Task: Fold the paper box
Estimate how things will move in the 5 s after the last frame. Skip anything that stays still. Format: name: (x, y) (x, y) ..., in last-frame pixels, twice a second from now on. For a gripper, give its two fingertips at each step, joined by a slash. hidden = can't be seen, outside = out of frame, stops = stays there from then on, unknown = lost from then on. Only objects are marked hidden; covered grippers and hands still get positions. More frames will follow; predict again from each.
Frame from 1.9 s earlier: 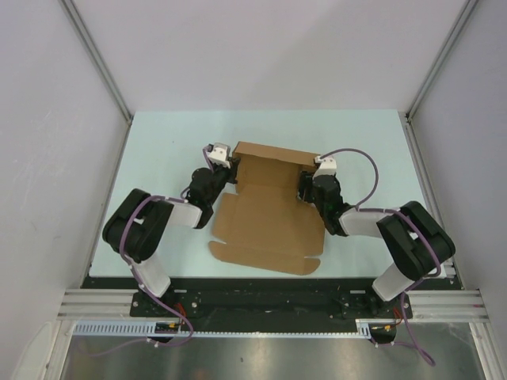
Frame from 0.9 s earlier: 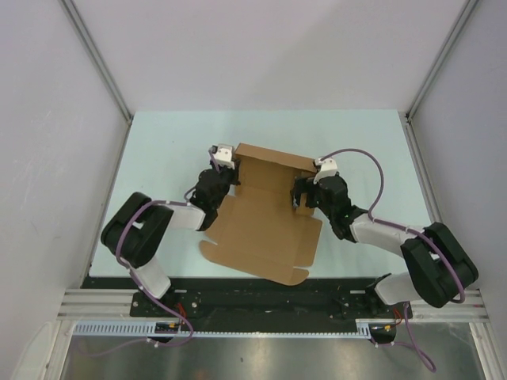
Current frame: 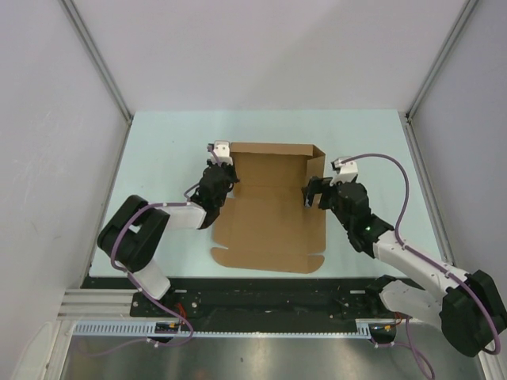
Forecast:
robot's right gripper: (304, 187)/(329, 184) (334, 183)/(354, 189) (321, 183)/(337, 188) (308, 184)/(325, 186) (303, 184)/(319, 184) (303, 180)/(319, 178) (314, 172)/(330, 171) (314, 185)/(330, 185) (307, 185)/(322, 185) (300, 181)/(316, 180) (298, 178)/(312, 176)

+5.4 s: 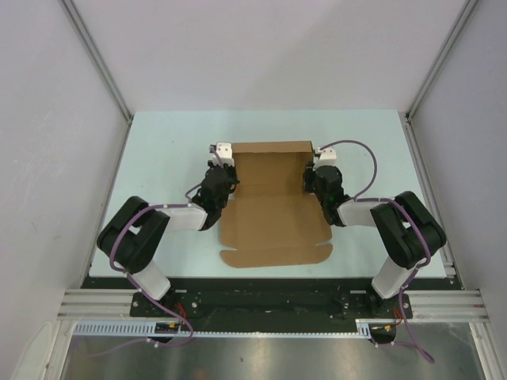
robot's right gripper: (305, 174)/(312, 173) (311, 172)/(312, 172) (309, 175)/(314, 175) (305, 176)/(319, 176) (310, 166)/(314, 166) (299, 168)/(322, 169) (291, 172)/(318, 168) (315, 145)/(335, 153) (298, 142)/(314, 149) (297, 144)/(315, 150) (302, 153)/(322, 159)

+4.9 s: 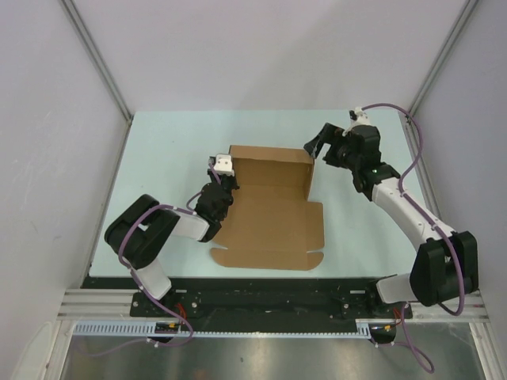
robot's left gripper: (230, 161)/(231, 161) (225, 161)/(236, 162) (213, 160)/(237, 162) (197, 140)/(219, 138) (227, 159)/(240, 154) (230, 155)/(234, 153) (229, 156)/(237, 153) (231, 150)/(239, 146) (212, 143)/(223, 138) (196, 143)/(209, 138) (203, 148)/(216, 143)
robot's right gripper: (305, 147)/(326, 153) (298, 154)/(316, 160) (298, 154)/(315, 159) (298, 154)/(314, 158) (298, 157)/(313, 159) (299, 158)/(312, 161) (298, 159)/(319, 163) (301, 164)/(328, 164) (304, 181)/(329, 178) (305, 177)/(317, 176) (318, 169)/(318, 169)

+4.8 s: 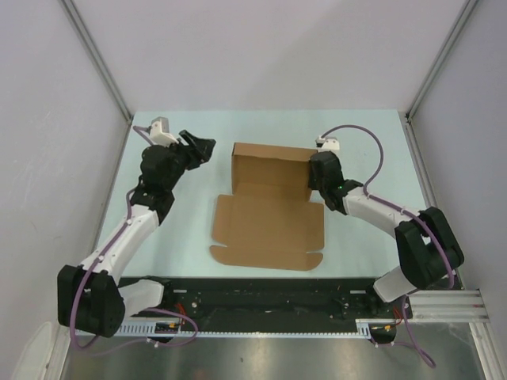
brown cardboard box: (270, 207) (261, 188) (256, 178) (256, 181) (256, 181) (255, 181) (255, 181) (249, 177) (238, 172) (227, 174) (217, 177)
robot's left gripper: (200, 146)/(213, 141) (205, 147)/(218, 142) (201, 139)/(214, 132) (198, 131)/(211, 124) (209, 143)/(222, 136) (213, 148)/(226, 142) (215, 148)/(228, 142) (215, 148)/(228, 142) (216, 147)/(229, 141) (215, 147)/(228, 142) (211, 179)/(230, 172)
robot's right gripper: (313, 176)/(317, 176) (316, 163)/(316, 163) (309, 164)/(323, 175) (295, 125)/(321, 125) (299, 122)/(320, 113) (284, 102)/(305, 90) (268, 123)/(280, 112) (279, 127)/(283, 124) (287, 129)/(287, 129) (304, 149)/(304, 149) (283, 185)/(288, 188)

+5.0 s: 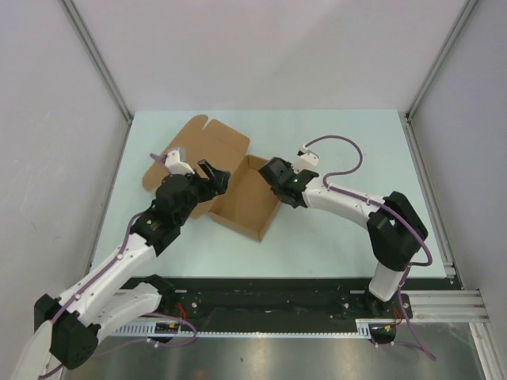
brown cardboard box: (217, 177) (224, 181) (226, 182) (224, 179) (223, 176) (241, 171) (258, 166) (266, 164) stops
robot's left gripper: (208, 179)/(227, 172) (193, 177)/(213, 168) (192, 181)/(212, 174) (193, 184)/(213, 178) (194, 185)/(213, 179) (198, 186)/(222, 179) (208, 180)/(229, 175) (217, 174)/(233, 171) (225, 179)/(229, 179) stops
robot's right gripper: (281, 186)/(288, 190) (275, 163)/(294, 161) (260, 145)/(273, 136) (258, 163)/(267, 155) (271, 174)/(271, 174) (301, 182)/(301, 182) (307, 188)/(307, 188) (304, 187)/(304, 187) (304, 187)/(304, 187) (295, 174)/(312, 175) (313, 132)/(331, 137)

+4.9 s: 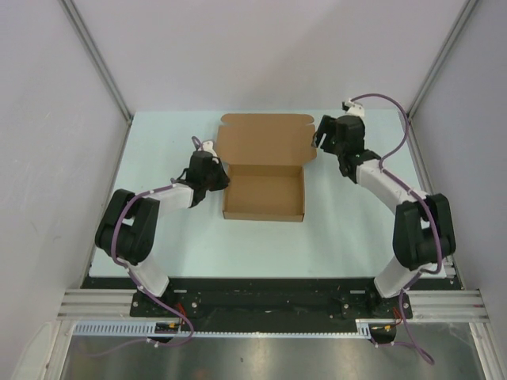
brown cardboard box: (265, 165) (265, 165) (266, 166) (270, 170) (272, 176) (271, 177) (270, 179) (271, 184) (276, 189) (276, 192) (272, 192)
robot's left gripper: (226, 180)/(228, 179) (226, 180)/(228, 179) (225, 179)/(227, 179) (206, 143)/(222, 139) (207, 155)/(219, 149) (216, 147)/(226, 142) (220, 152)/(225, 150) (226, 151)/(226, 151) (237, 153)/(237, 153) (243, 154)/(243, 154) (232, 161)/(232, 161)
robot's right gripper: (314, 136)/(333, 141) (303, 134)/(319, 137) (306, 143)/(308, 143) (305, 140)/(305, 140) (311, 150)/(311, 150) (310, 151)/(310, 151) (309, 150)/(309, 150) (307, 155)/(307, 155) (313, 163)/(313, 163) (314, 167)/(314, 167) (309, 174)/(311, 174)

